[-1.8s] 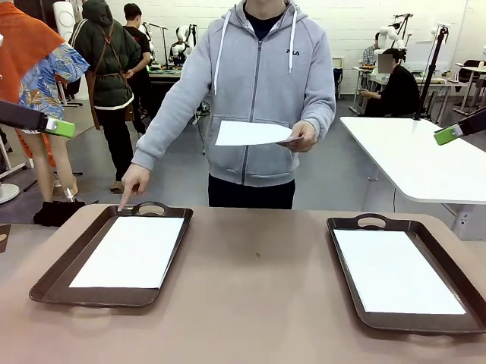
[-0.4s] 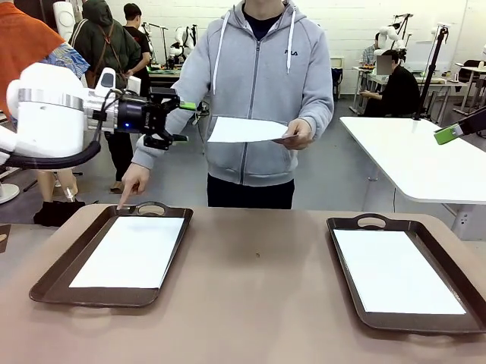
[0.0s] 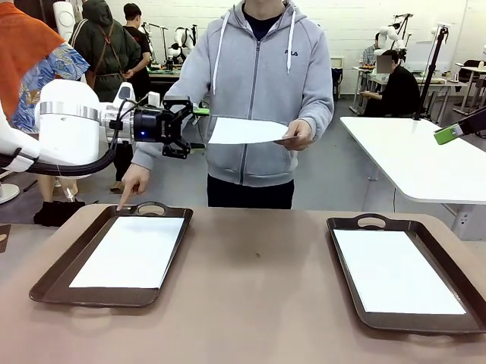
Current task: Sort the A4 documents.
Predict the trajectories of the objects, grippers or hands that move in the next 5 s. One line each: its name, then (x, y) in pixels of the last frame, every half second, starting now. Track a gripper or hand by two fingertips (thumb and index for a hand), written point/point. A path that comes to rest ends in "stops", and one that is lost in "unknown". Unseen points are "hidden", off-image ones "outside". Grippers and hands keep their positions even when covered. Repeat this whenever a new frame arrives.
white A4 paper sheet: (250, 131) (253, 131) (253, 131) (253, 131) (253, 132) (254, 132) (255, 132) (255, 135) (248, 143) (239, 152) (226, 164)
hand on the right: (284, 136)/(276, 142) (287, 136)/(279, 142) (286, 136)/(280, 142) (286, 136)/(279, 141) (286, 136)/(279, 141) (287, 135)/(284, 143) (287, 133)/(290, 145) (290, 133)/(298, 141) (290, 153)/(299, 159) (289, 177)/(298, 182) (293, 195)/(299, 199)
robot's left gripper: (209, 112)/(205, 144) (221, 110)/(221, 144) (229, 117)/(227, 149) (234, 114)/(232, 142) (235, 118)/(235, 131) (235, 124)/(235, 124) (234, 124)/(234, 124) (233, 125)/(233, 125) (233, 125)/(233, 125) (233, 125)/(233, 126) (224, 136)/(224, 136)

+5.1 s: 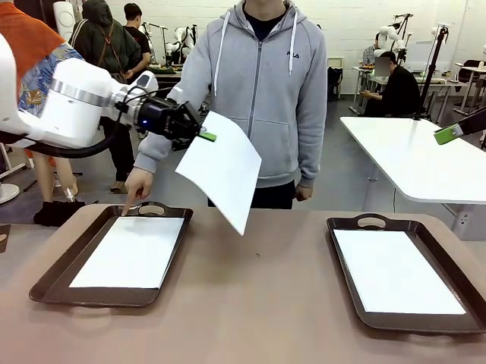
white A4 paper sheet: (222, 168) (169, 187) (156, 207) (151, 220) (145, 226) (144, 228) (140, 240) (135, 243) (131, 247) stops
hand on the left: (144, 198)/(123, 215) (142, 197)/(121, 214) (141, 196)/(121, 214) (141, 196)/(121, 214) (141, 196)/(121, 213) (141, 195)/(121, 212) (141, 193)/(121, 210) (141, 193)/(121, 208) (141, 192)/(121, 206) stops
robot's left gripper: (216, 139)/(216, 139) (171, 155)/(171, 156) (154, 173)/(154, 173) (149, 188)/(149, 188) (142, 198)/(142, 198) (139, 201)/(138, 201) (127, 221)/(127, 221) (115, 223)/(115, 224) (117, 229)/(117, 229) (114, 234)/(114, 234) (120, 235)/(115, 237)

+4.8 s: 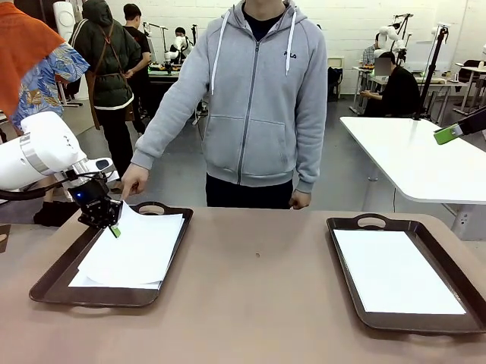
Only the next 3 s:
hand on the left: (140, 191)/(121, 202) (140, 192)/(122, 204) (141, 192)/(122, 207) (141, 192)/(123, 206) (159, 177)/(147, 180) (207, 190)/(203, 194) (210, 182)/(209, 203)
robot's left gripper: (117, 236)/(117, 236) (119, 233)/(109, 236) (119, 227)/(93, 233) stops

